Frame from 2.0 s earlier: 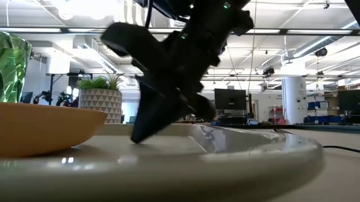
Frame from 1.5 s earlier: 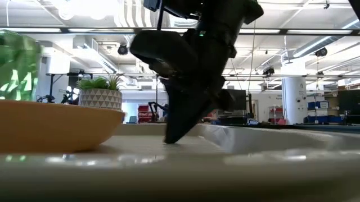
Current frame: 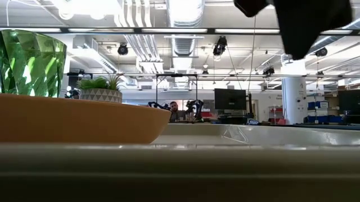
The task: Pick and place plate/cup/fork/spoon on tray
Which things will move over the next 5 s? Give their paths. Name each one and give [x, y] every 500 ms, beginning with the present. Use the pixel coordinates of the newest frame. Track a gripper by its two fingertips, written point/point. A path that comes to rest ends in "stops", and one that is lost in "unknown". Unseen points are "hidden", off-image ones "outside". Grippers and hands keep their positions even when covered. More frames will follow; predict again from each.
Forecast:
metal spoon: hidden hidden hidden hidden hidden hidden hidden [301, 112] [255, 111] [208, 110] [194, 117]
robot's right gripper: [301, 43]/[307, 50] outside outside [349, 142]/outside [359, 153]/outside outside outside [310, 100]/[310, 100] [217, 53]/[217, 54] [202, 94]/[202, 94] [178, 106]/[179, 106]

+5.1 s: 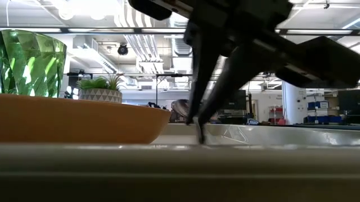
metal spoon: [191, 118] [194, 120] [196, 122] [195, 126] [189, 132] [187, 134] [184, 137] stops
robot's right gripper: [189, 112]/[189, 112] [192, 114]/[192, 115] [192, 118]/[192, 118] [199, 126]/[199, 126] [195, 139]/[195, 140] [195, 140]/[196, 141] [182, 129]/[187, 131] [181, 121]/[186, 123] [231, 102]/[235, 103] outside outside

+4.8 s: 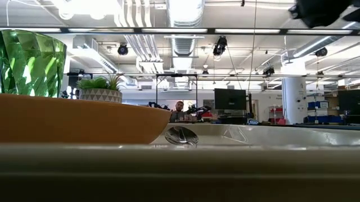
metal spoon: [183, 137] [183, 137] [183, 137] [183, 137] [183, 137] [183, 137] [183, 137] [183, 137] [182, 137] [161, 137] [157, 137]
fork with pink handle: hidden hidden hidden hidden hidden hidden [336, 77] [279, 81] [240, 125] [214, 140] [223, 140]
robot's right gripper: outside outside outside outside outside outside [339, 77]/[340, 78] [227, 44]/[227, 45] [221, 122]/[222, 123] [173, 139]/[174, 140] [201, 144]/[202, 144]

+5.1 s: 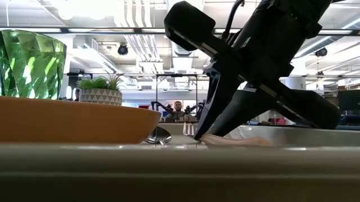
fork with pink handle: [226, 140] [241, 141] [256, 141] [261, 141] [250, 141] [240, 141] stops
robot's right gripper: [201, 143]/[202, 144] [225, 149]/[226, 150] [235, 145]/[236, 146] [239, 147]/[241, 148] [232, 144]/[244, 151] [219, 118]/[231, 124] [194, 87]/[204, 94] [168, 98]/[174, 101] [165, 97]/[167, 99] [165, 103]/[176, 110] [150, 108]/[161, 117]

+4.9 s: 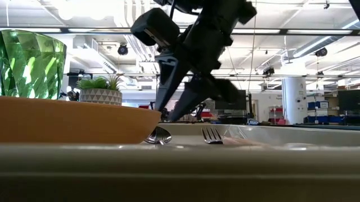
green faceted cup: [29, 80] [29, 80] [29, 80] [29, 80] [34, 80] [37, 80] stops
metal spoon: [157, 137] [157, 137] [157, 137] [155, 137] [158, 135] [161, 129] [160, 136] stops
robot's right gripper: [153, 105]/[165, 114] [161, 125]/[172, 133] [154, 123]/[166, 132] [146, 121]/[157, 131] [154, 129]/[154, 129] [164, 132]/[165, 133] [169, 115]/[169, 115] [162, 107]/[162, 107] [142, 95]/[143, 95] [157, 103]/[166, 111] [157, 111]/[169, 120]

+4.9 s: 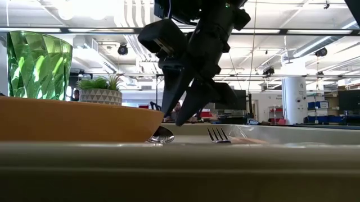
metal spoon: [160, 136] [160, 136] [160, 136] [157, 134] [158, 131] [168, 134] [177, 137] stops
robot's right gripper: [160, 110]/[172, 119] [152, 110]/[163, 120] [149, 116]/[160, 126] [156, 131]/[164, 138] [158, 136]/[158, 136] [176, 125]/[176, 125] [178, 125]/[178, 125] [179, 127]/[179, 127] stops

